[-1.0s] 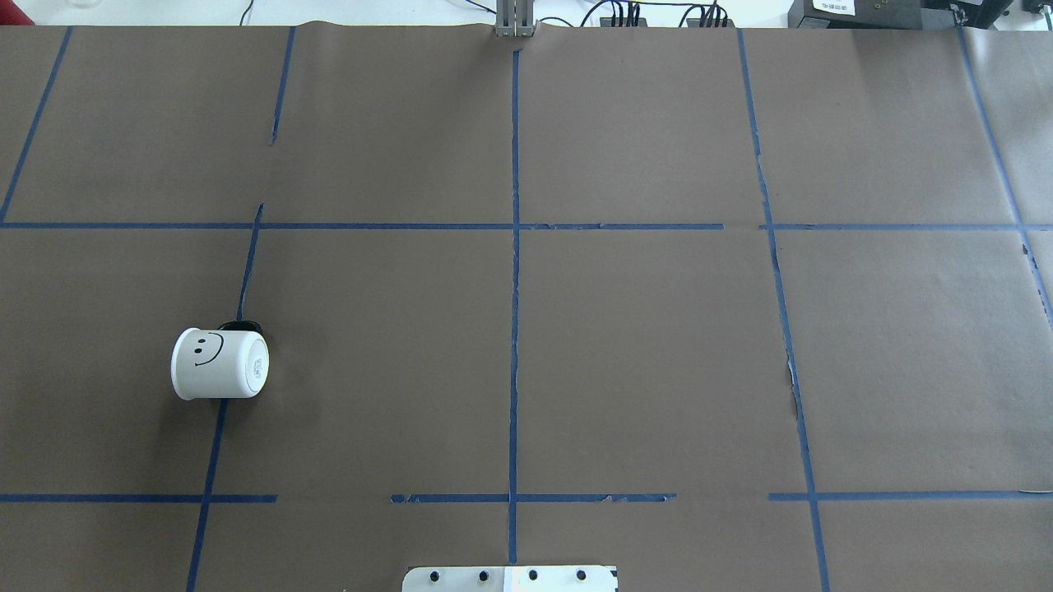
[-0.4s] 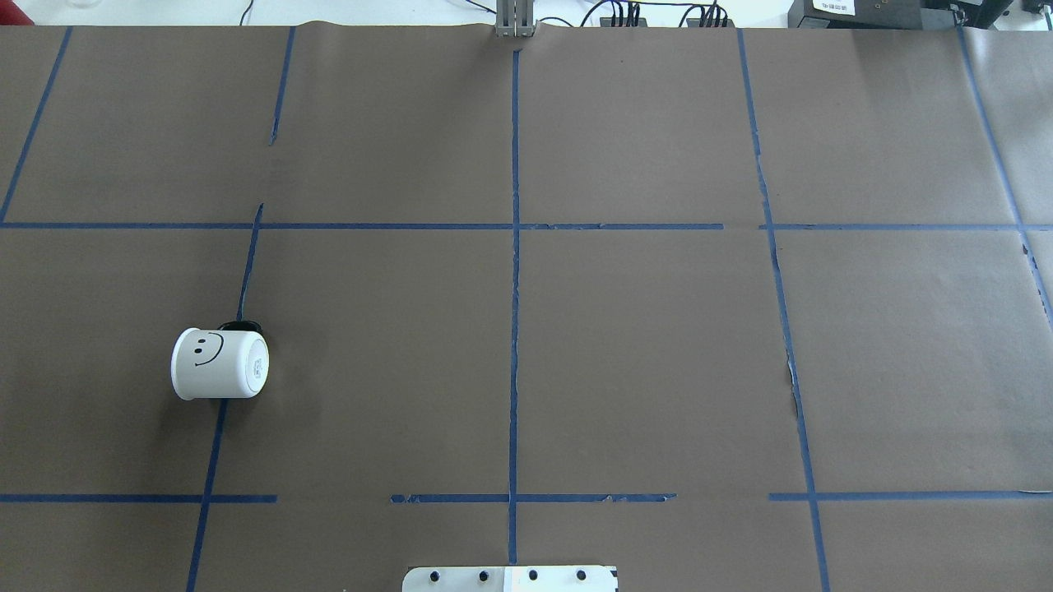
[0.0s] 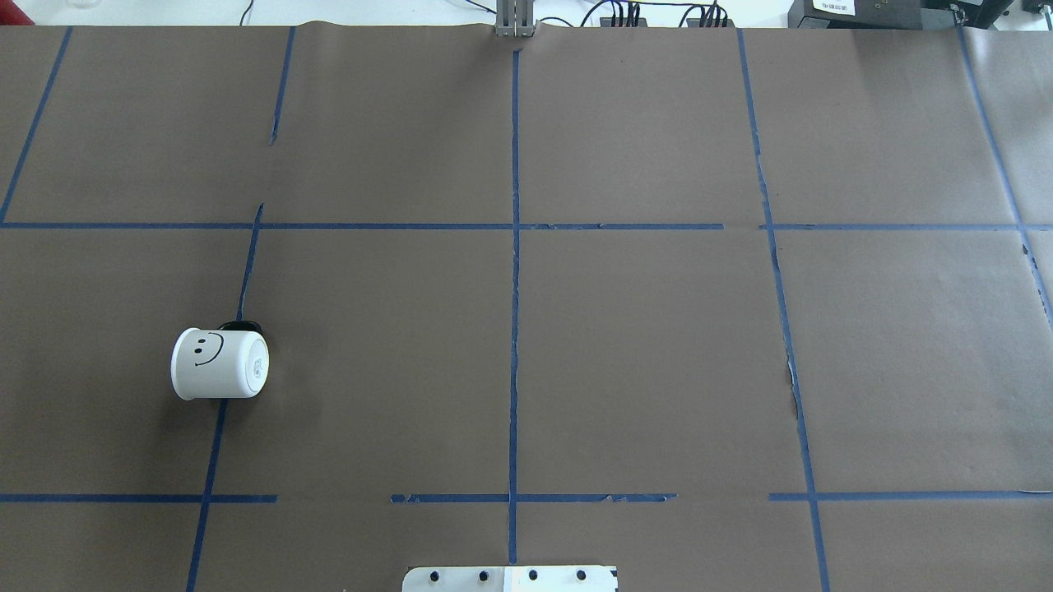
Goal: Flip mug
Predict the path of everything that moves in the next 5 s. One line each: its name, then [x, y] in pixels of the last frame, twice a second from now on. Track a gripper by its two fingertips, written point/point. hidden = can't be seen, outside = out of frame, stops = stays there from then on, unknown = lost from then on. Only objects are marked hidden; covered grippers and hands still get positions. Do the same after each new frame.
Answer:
white smiley mug with black handle: [220, 362] [220, 362] [220, 362] [220, 362] [220, 362] [231, 357] [289, 334] [382, 288] [464, 252] [500, 256] [508, 283]
black robot gripper: outside [53, 273]/[49, 280] [90, 304]/[86, 311] [165, 338]/[165, 345] [208, 343]/[207, 349] [237, 336]/[234, 343] [289, 320]/[286, 325] [385, 268]/[379, 276] [480, 227]/[473, 236] [523, 233]/[516, 241] [532, 267]/[525, 272]

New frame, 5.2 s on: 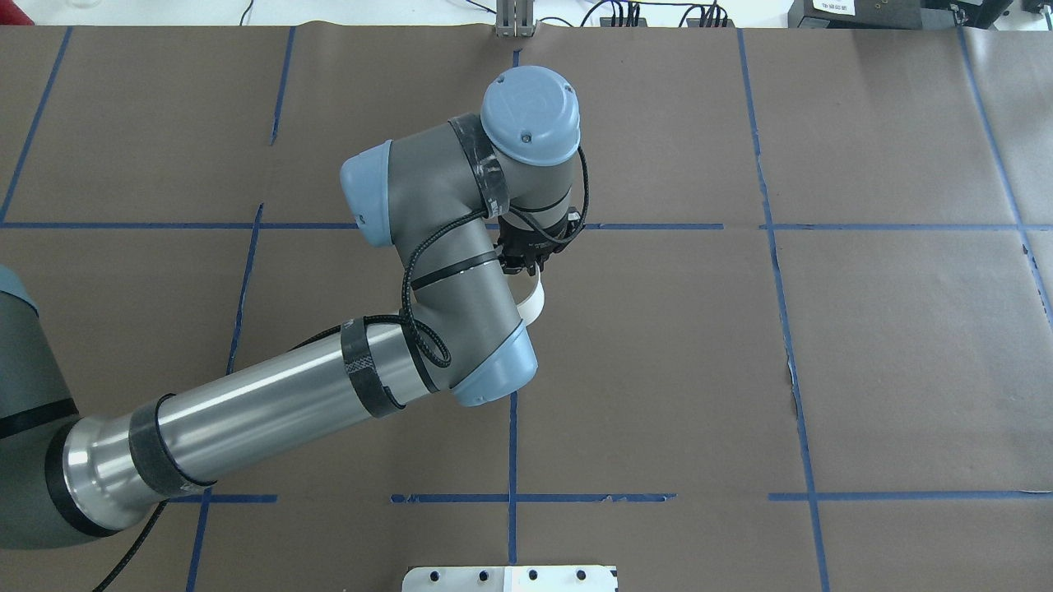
black robot gripper: [535, 278]/[528, 281] [537, 295]/[530, 298] [538, 296]/[531, 299] [540, 287]/[527, 294] [508, 255]/[492, 260] [463, 217]/[447, 219] [256, 184]/[244, 187] outside outside outside outside

